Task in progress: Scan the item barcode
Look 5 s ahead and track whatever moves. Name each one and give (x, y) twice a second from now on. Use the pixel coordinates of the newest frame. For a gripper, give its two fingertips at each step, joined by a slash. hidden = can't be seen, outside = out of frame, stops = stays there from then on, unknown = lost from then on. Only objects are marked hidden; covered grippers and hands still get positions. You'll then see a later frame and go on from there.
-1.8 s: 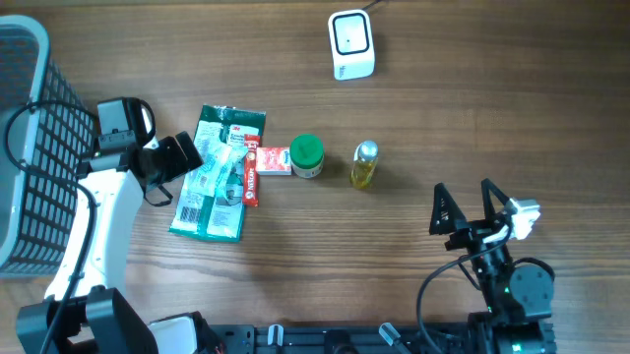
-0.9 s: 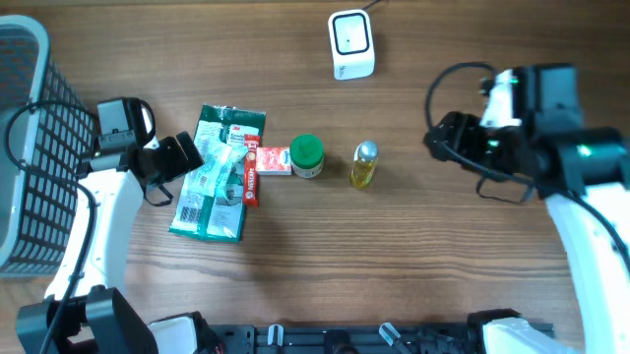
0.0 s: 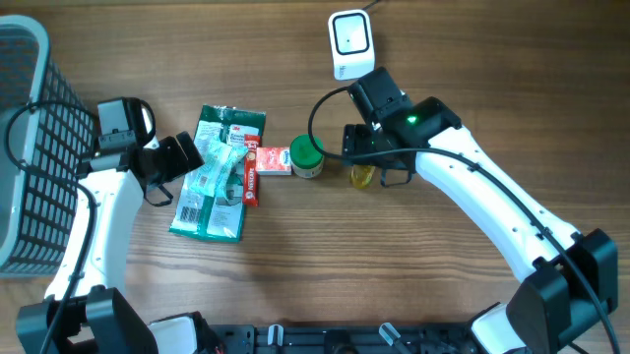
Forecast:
yellow liquid bottle with silver cap: (364, 164) (365, 165) (366, 170) (365, 181) (365, 181) (365, 181) (365, 181) (363, 170) (360, 159) (359, 164) (410, 148)
robot's right gripper: (350, 149)/(392, 153) (360, 148)/(382, 151) (365, 151)/(379, 149) (344, 166)/(390, 150) (347, 161)/(389, 163) (352, 171)/(380, 172) (351, 176)/(383, 177) (357, 159)/(376, 160) (379, 154)/(381, 152) (379, 156)/(381, 154) (394, 155)/(409, 156)

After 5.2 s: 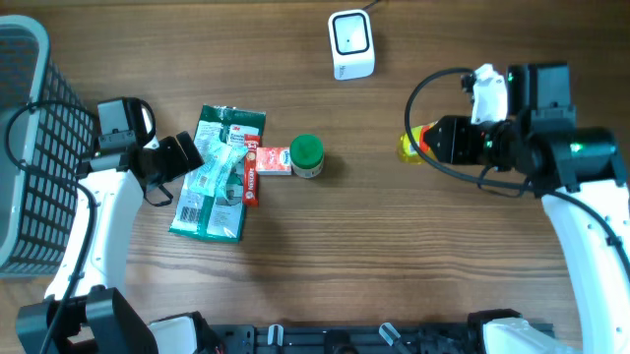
yellow liquid bottle with silver cap: (435, 141) (419, 47) (370, 17) (365, 20) (381, 19) (429, 10) (495, 123) (487, 132) stops
robot's right gripper: (425, 136)/(446, 137) (400, 41)/(423, 37) (351, 25)/(367, 12) (338, 27)/(348, 12) (342, 22)/(351, 8) (409, 32)/(431, 17) (483, 114)/(504, 117) (467, 121)/(508, 129) (474, 86)/(517, 95) (314, 121)/(362, 116) (278, 157)/(323, 145)

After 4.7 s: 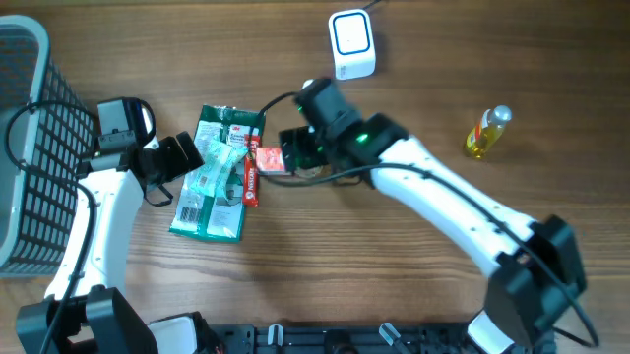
jar with green lid: (306, 156) hidden hidden hidden hidden hidden (344, 172) (344, 173) (346, 176) (347, 180) (348, 183)
robot's right gripper: (286, 146)/(333, 135) (280, 155)/(325, 142) (284, 156)/(329, 142) (288, 146)/(333, 132) (292, 153)/(336, 138) (296, 158)/(331, 146) (330, 171)/(361, 165) (332, 171)/(365, 167) (326, 177)/(372, 173) (339, 145)/(388, 151) (324, 165)/(371, 167)

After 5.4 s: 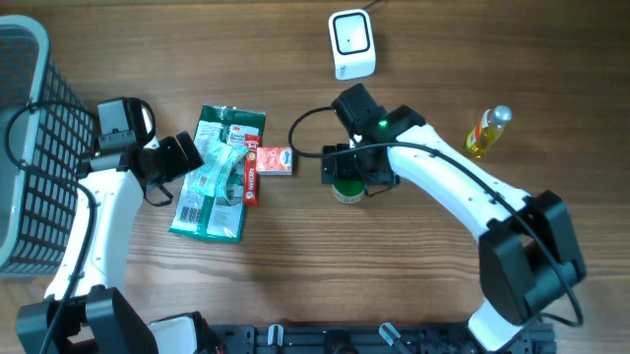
jar with green lid: (348, 183) (348, 183) (350, 182) (351, 181) (352, 181) (352, 179) (352, 178) (355, 180) (345, 171) (328, 189) (346, 127)
robot's right gripper: (327, 176)/(372, 177) (326, 188)/(364, 188) (336, 190)/(368, 192) (339, 187)/(376, 189) (340, 185)/(373, 191) (338, 182)/(371, 188) (337, 176)/(376, 184) (340, 180)/(376, 187) (340, 174)/(368, 179) (308, 183)/(331, 204) (341, 165)/(370, 170)

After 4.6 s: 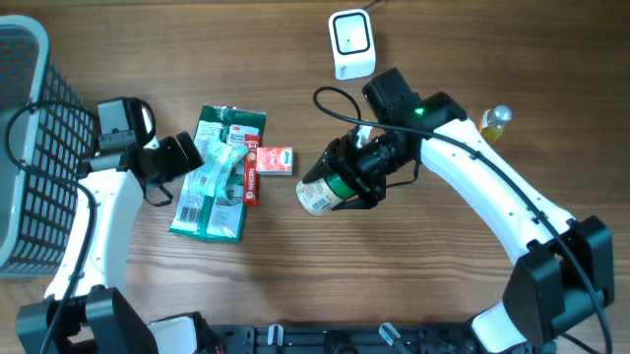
jar with green lid: (325, 194) (351, 110) hidden hidden (345, 2) (345, 2) hidden (412, 158) (416, 159) hidden hidden
robot's right gripper: (308, 183)/(330, 205) (343, 135)/(374, 137) (332, 37)/(363, 30) (333, 3)/outside (337, 6)/(366, 4) (337, 12)/(365, 12) (358, 29)/(390, 27) (395, 149)/(425, 145) (392, 150)/(439, 142) (306, 129)/(346, 122) (256, 189)/(292, 174)

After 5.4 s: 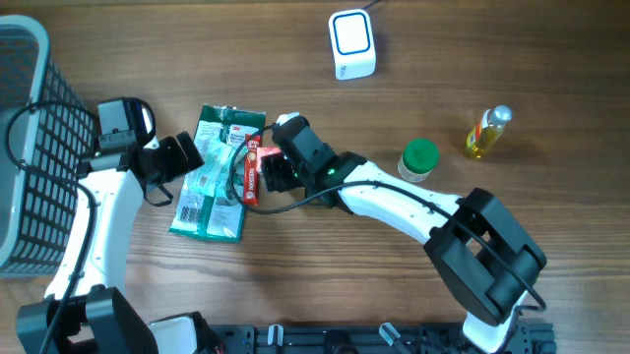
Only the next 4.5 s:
small pink box: (275, 160) (276, 159) (328, 168) (330, 177) (332, 181) (330, 173) stops
robot's right gripper: (265, 167)/(293, 159) (281, 169)/(290, 169) (342, 173)/(343, 172) (332, 169)/(367, 156) (335, 195)/(346, 200) (342, 183)/(351, 187) (349, 170)/(352, 172) (342, 158)/(345, 160) (361, 152)/(365, 154) (354, 160)/(354, 160)

